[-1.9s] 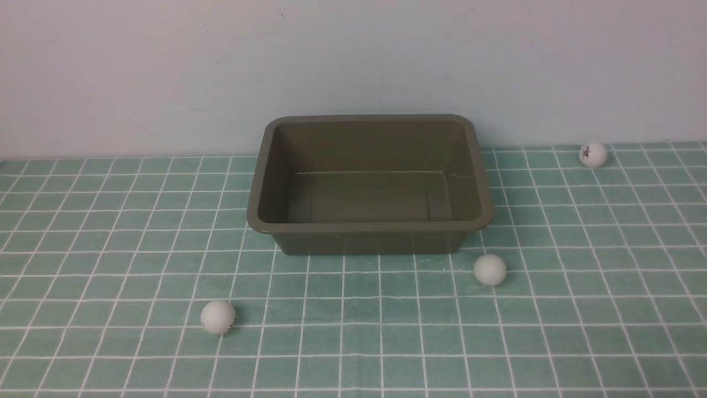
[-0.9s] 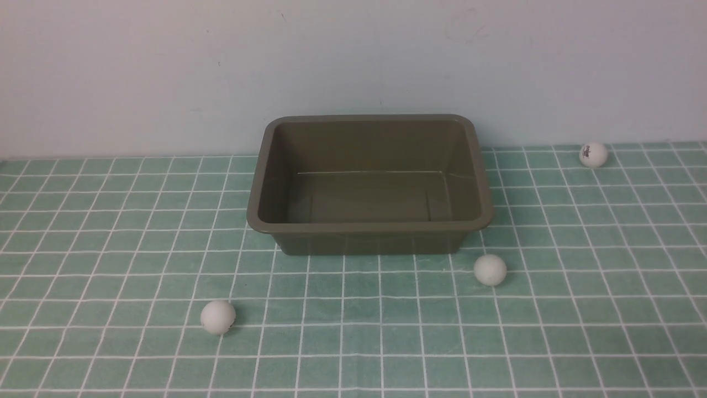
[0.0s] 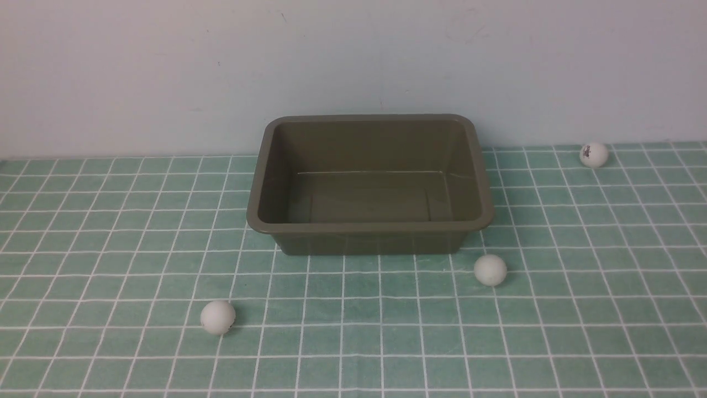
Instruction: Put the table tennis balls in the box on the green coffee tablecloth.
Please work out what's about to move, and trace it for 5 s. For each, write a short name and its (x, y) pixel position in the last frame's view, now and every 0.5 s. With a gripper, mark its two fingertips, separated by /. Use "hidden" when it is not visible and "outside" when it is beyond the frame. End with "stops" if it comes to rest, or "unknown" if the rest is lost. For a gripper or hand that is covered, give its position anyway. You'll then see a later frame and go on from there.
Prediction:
robot's right gripper: outside outside (649, 210)/(650, 210) (622, 150)/(623, 150) (600, 162)/(638, 160) (574, 151)/(626, 148) (592, 147)/(641, 144) (589, 157)/(633, 155) (575, 164)/(618, 161) (572, 150)/(615, 146) (568, 145)/(610, 141)

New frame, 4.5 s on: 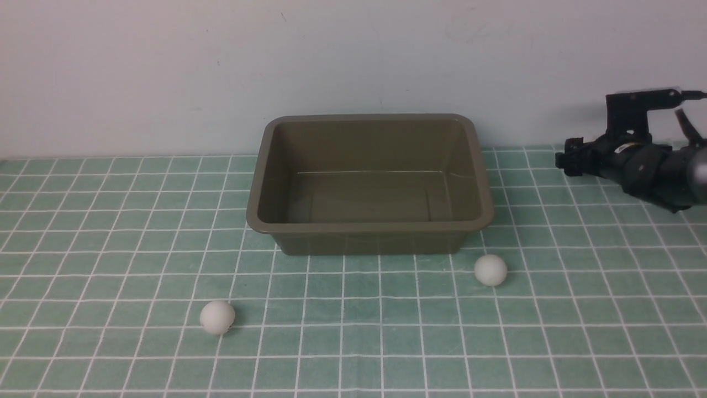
white table tennis ball: hidden hidden hidden hidden hidden hidden hidden hidden (361, 212) (347, 210) (339, 210)
robot's right gripper: (572, 150)/(615, 146) (568, 145)/(610, 141) (569, 151)/(602, 149) (565, 158)/(589, 156) (536, 131)/(561, 128) (397, 144)/(421, 135) (398, 191)/(420, 180) (413, 142)/(444, 120) (565, 197)/(590, 184) (511, 264)/(546, 246) (499, 258)/(535, 242)

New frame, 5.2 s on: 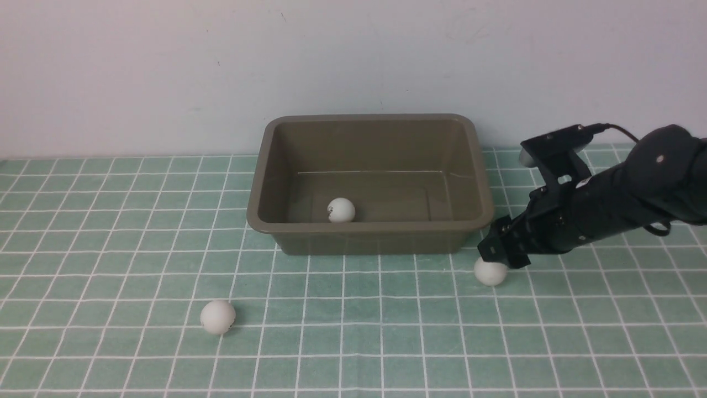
white table tennis ball: (341, 211) (351, 215) (361, 213) stops
white table tennis ball: (490, 270) (490, 270) (485, 288) (478, 221) (436, 176) (408, 197) (399, 203) (389, 192) (381, 184) stops
robot's left gripper: outside outside outside outside outside outside outside (0, 359)/(0, 359) outside outside (193, 234)/(196, 234)
robot's right gripper: (486, 250)/(520, 236) (474, 267)/(506, 253) (472, 284)/(493, 275) (477, 229)/(499, 218) (417, 166)/(437, 156) (399, 180)/(421, 168) (398, 180)/(423, 167) (397, 154)/(423, 140) outside outside outside

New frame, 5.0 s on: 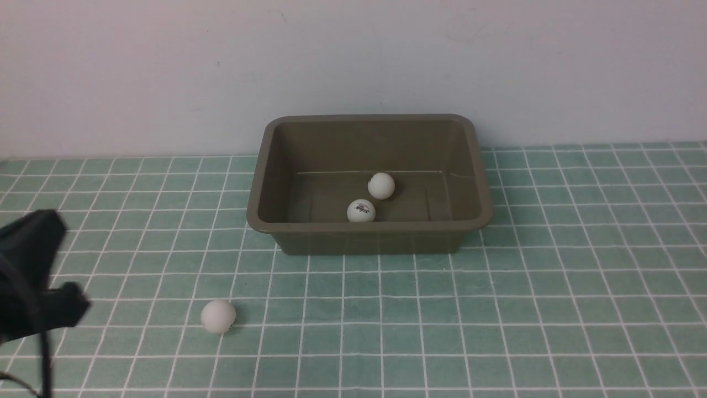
white table tennis ball: (218, 316) (218, 316) (218, 316) (218, 316) (218, 316) hidden hidden hidden hidden hidden (331, 203)
robot's left gripper: (186, 237)/(189, 238) (185, 199)/(195, 203) (49, 271)/(64, 270) (162, 297)/(183, 305) (173, 304)/(216, 319) (193, 295)/(234, 309) (209, 312)/(241, 320) (195, 269)/(224, 278) (291, 144)/(314, 152) (303, 166)/(333, 181) (298, 106)/(306, 112)

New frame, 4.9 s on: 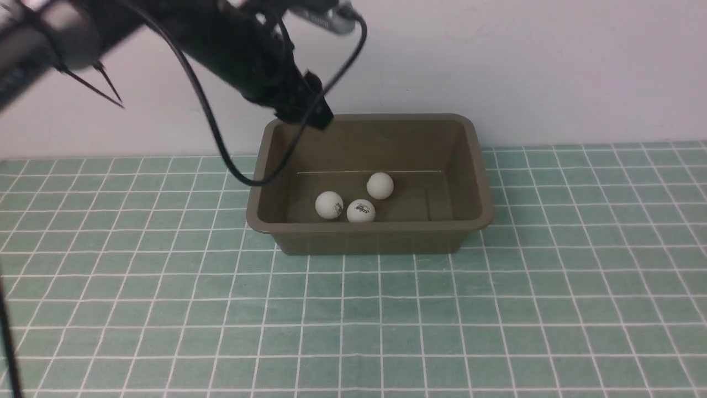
white table tennis ball: (329, 205) (345, 197) (351, 197) stops
robot's left gripper: (303, 104)/(317, 114) (308, 116)/(308, 116) (330, 114)/(330, 114) outside outside outside outside stops

